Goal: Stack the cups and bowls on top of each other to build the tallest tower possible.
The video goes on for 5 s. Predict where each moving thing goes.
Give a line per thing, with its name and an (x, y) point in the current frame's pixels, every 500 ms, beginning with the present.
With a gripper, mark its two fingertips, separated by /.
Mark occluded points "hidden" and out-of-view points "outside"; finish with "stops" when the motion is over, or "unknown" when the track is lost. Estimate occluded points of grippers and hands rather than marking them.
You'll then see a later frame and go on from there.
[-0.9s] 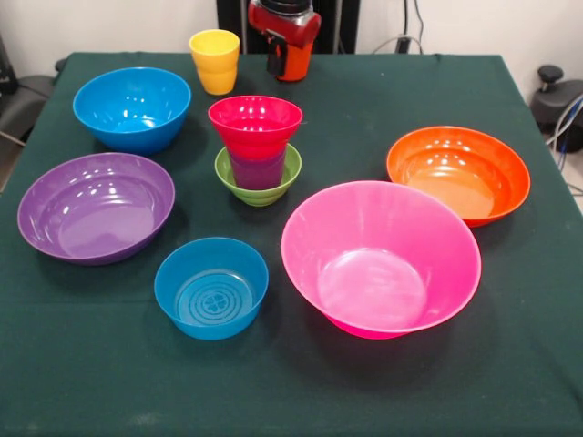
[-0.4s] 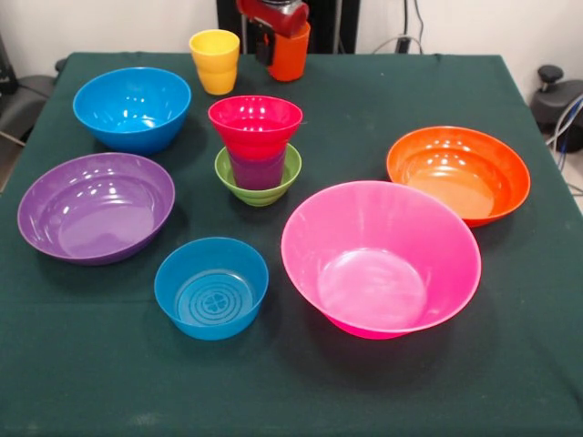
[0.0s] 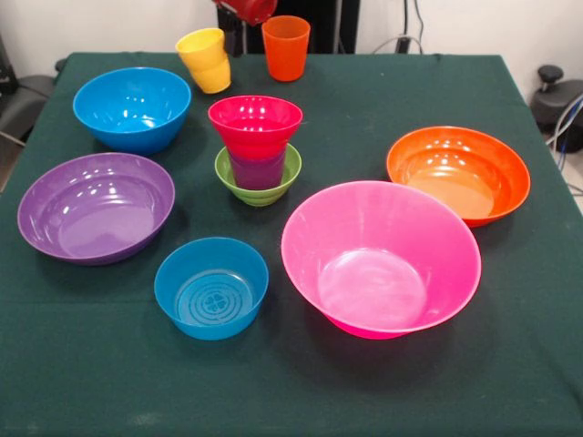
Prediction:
robot gripper: (229, 54)/(236, 56) (222, 51)/(230, 55) (220, 52)/(227, 56) (227, 52)/(234, 57) (250, 51)/(257, 55) (217, 37)/(223, 42) (203, 39)/(210, 44) (220, 44)/(226, 48) (222, 42)/(230, 49) (215, 36)/(232, 50) (213, 34)/(234, 53)

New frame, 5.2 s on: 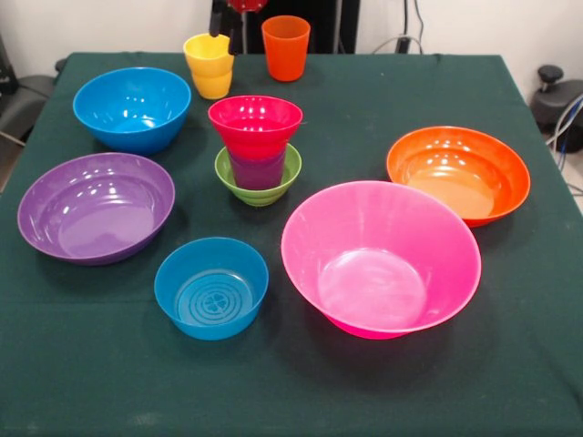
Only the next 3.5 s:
yellow cup: (210, 66) (210, 66) (220, 62) (215, 61) (218, 51) (218, 51) (206, 47) (196, 31)
robot gripper: (213, 36)/(234, 55) (223, 50)/(243, 69) (228, 46)/(247, 71) (219, 42)/(238, 70) (225, 52)/(230, 65) (228, 55)/(230, 64) (218, 51)/(220, 59) (208, 35)/(210, 43)

